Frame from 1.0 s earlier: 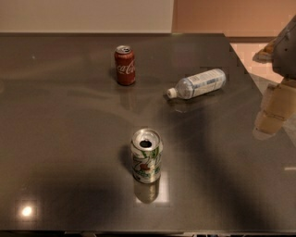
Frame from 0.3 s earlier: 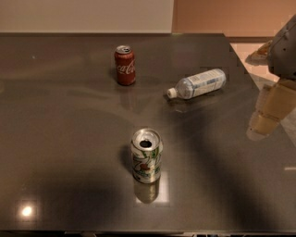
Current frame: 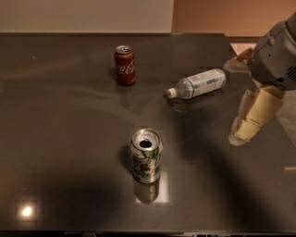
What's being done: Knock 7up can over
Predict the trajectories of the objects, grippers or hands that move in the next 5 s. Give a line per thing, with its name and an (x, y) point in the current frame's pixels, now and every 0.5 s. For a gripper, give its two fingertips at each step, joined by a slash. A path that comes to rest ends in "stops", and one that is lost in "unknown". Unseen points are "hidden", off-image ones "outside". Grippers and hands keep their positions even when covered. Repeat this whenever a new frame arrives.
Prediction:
7up can: (147, 156) (147, 156) (147, 156) (147, 156) (147, 156) (154, 147) (162, 139) (189, 128) (210, 125) (216, 136) (216, 146)
robot gripper: (224, 66)/(234, 143) (191, 78)/(204, 156) (161, 89)/(176, 171) (144, 104)/(159, 182) (135, 118)/(148, 185) (144, 118)/(153, 168) (154, 117)/(157, 151) (179, 104)/(183, 139) (197, 103)/(206, 140) (199, 114)/(214, 153) (196, 126)/(216, 165)

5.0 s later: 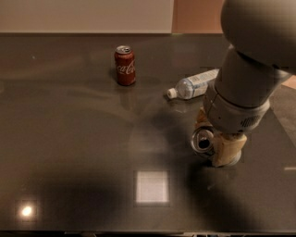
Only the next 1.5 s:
7up can: (216, 146) (215, 149) (207, 149) (200, 150)
robot gripper: (196, 126)/(216, 165) (194, 130)/(215, 168) (187, 127)/(213, 172) (181, 123)/(212, 176)

